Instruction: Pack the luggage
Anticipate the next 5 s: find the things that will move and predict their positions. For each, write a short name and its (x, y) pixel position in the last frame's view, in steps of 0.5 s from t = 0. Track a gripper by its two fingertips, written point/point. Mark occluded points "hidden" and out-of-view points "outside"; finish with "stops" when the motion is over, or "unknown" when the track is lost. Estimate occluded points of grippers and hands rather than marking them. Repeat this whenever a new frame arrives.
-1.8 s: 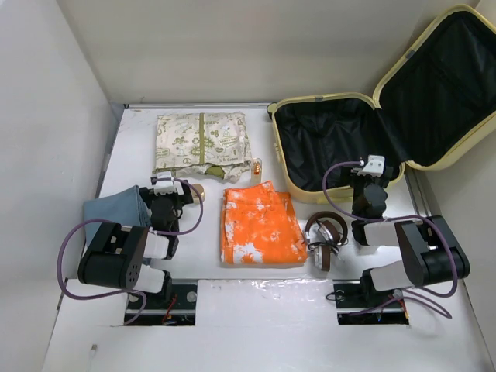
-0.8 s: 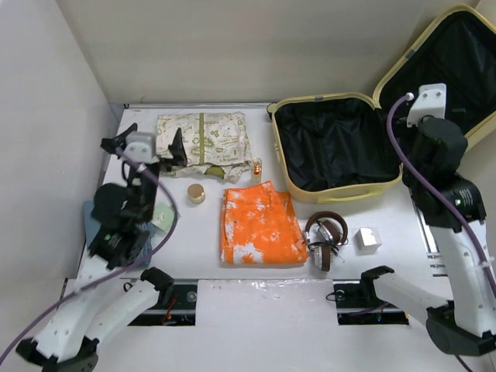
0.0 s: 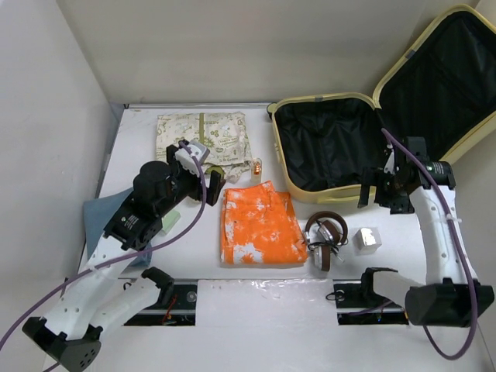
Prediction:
small white box: (368, 239) (368, 239) (368, 239) (368, 239) hidden hidden (365, 118) (358, 122) (353, 125) hidden (353, 125)
robot's left gripper: (197, 162)/(225, 179) (198, 160)/(226, 178) (196, 157)/(224, 175) (192, 153)/(221, 170) (190, 151)/(220, 167) (192, 142)/(222, 156) (192, 129)/(222, 140) (195, 132)/(225, 143) (192, 132)/(222, 143) (179, 156)/(204, 167) (183, 190)/(205, 204)
robot's right gripper: (360, 206)/(390, 212) (361, 220)/(388, 233) (367, 224)/(383, 248) (362, 228)/(372, 250) (388, 215)/(394, 233) (375, 109)/(394, 115) (343, 119)/(358, 119) (344, 130)/(358, 128) (341, 126)/(363, 122) (320, 126)/(347, 120) (302, 178)/(329, 171)

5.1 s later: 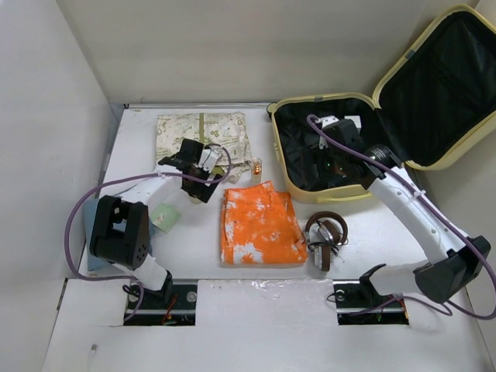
round jar with gold lid: (196, 194) (196, 194) hidden hidden hidden hidden hidden (352, 143) (352, 140) stops
robot's left gripper: (186, 185)/(206, 198) (191, 191)/(203, 198) (199, 162)/(210, 172) (243, 158)/(248, 176) (250, 156)/(255, 174) (250, 154)/(255, 172) (247, 141)/(260, 172) (224, 128)/(247, 153) (200, 132)/(226, 149) stops
robot's right gripper: (304, 177)/(332, 171) (308, 177)/(336, 171) (290, 176)/(313, 161) (261, 152)/(279, 145) (255, 166)/(270, 163) (249, 166)/(257, 165) (262, 155)/(270, 155) (334, 133)/(341, 140) (350, 137)/(355, 147) (349, 131)/(354, 141) (350, 136)/(356, 149)

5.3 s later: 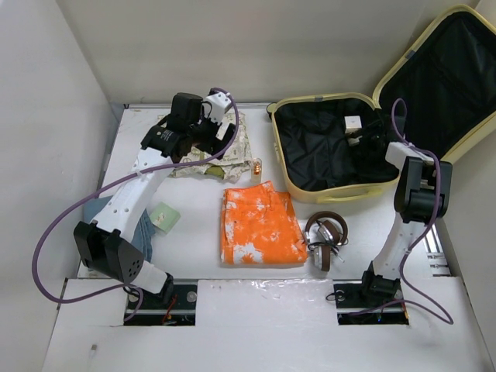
robot's left gripper: (201, 130)/(226, 147) (201, 129)/(226, 146) (201, 127)/(226, 144) (201, 125)/(226, 143) (201, 125)/(226, 143) (201, 124)/(225, 143) (201, 123)/(225, 142) (200, 120)/(224, 140) (198, 118)/(223, 138) (192, 130)/(219, 146) (168, 143)/(198, 150)
robot's right gripper: (350, 137)/(357, 153) (346, 111)/(363, 120) (348, 136)/(369, 137) (349, 139)/(366, 137) (348, 138)/(362, 137) (350, 138)/(366, 138) (358, 134)/(371, 138) (352, 141)/(368, 145) (354, 138)/(373, 142) (296, 117)/(316, 109) (245, 161)/(260, 151)

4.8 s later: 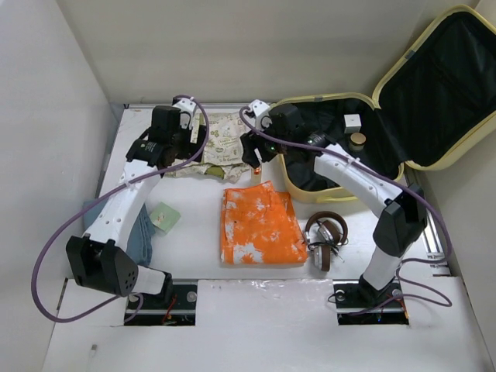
small bottle with copper cap: (257, 170) (257, 171) (257, 171) (257, 172) (257, 172) (257, 172) (263, 169) (331, 143) (368, 152) (371, 170) (370, 170)
robot's right gripper: (243, 159)/(257, 147) (240, 165)/(260, 157) (240, 165)/(260, 156) (238, 169)/(258, 160) (246, 169)/(267, 161) (246, 170)/(261, 165) (249, 169)/(258, 165) (321, 106)/(331, 105) (371, 153)/(381, 152) (366, 169)/(377, 168) (368, 154)/(389, 153)

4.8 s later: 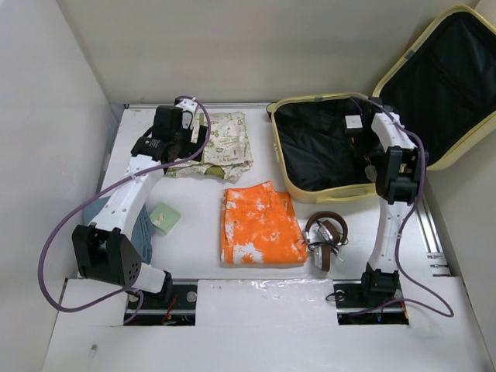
brown and silver headphones: (325, 239) (325, 239) (325, 239) (325, 239) (325, 239) (322, 228) (318, 188) (313, 148) (308, 125) (302, 130) (298, 133)
robot's left gripper: (167, 144)/(197, 151) (169, 143)/(199, 151) (168, 144)/(198, 153) (165, 142)/(197, 151) (164, 143)/(196, 152) (164, 143)/(196, 152) (164, 143)/(196, 151) (162, 143)/(194, 151) (153, 147)/(183, 153) (143, 154)/(173, 158) (145, 155)/(174, 158)
robot's right gripper: (364, 165)/(382, 164) (359, 132)/(386, 133) (336, 219)/(344, 221) (334, 220)/(343, 222) (336, 218)/(350, 222) (341, 228)/(342, 228) (326, 221)/(326, 221) (316, 172)/(316, 172) (330, 101)/(330, 101) (313, 124)/(314, 124) (310, 119)/(330, 116)

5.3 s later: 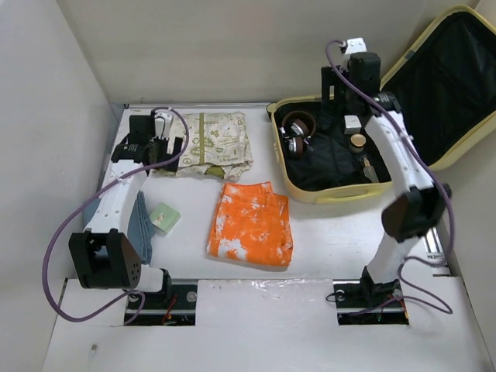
pale green box: (164, 218) (164, 218) (164, 216) (175, 169) (233, 150) (233, 150) (233, 150) (305, 138) (347, 131) (334, 121) (322, 122)
robot's left gripper: (143, 159)/(172, 165) (148, 208)/(171, 222) (158, 210)/(177, 223) (167, 167)/(184, 180) (215, 138)/(230, 163) (225, 140)/(239, 165) (224, 140)/(239, 166) (213, 138)/(236, 165) (215, 162)/(237, 184) (209, 164)/(231, 180) (214, 160)/(236, 175)
robot's right gripper: (323, 93)/(349, 89) (286, 154)/(311, 143) (297, 151)/(324, 141) (298, 152)/(325, 142) (259, 144)/(281, 133) (227, 161)/(245, 150) (227, 156)/(234, 152) (317, 115)/(324, 115) (350, 151)/(355, 153) (333, 123)/(337, 126) (322, 120)/(329, 126)

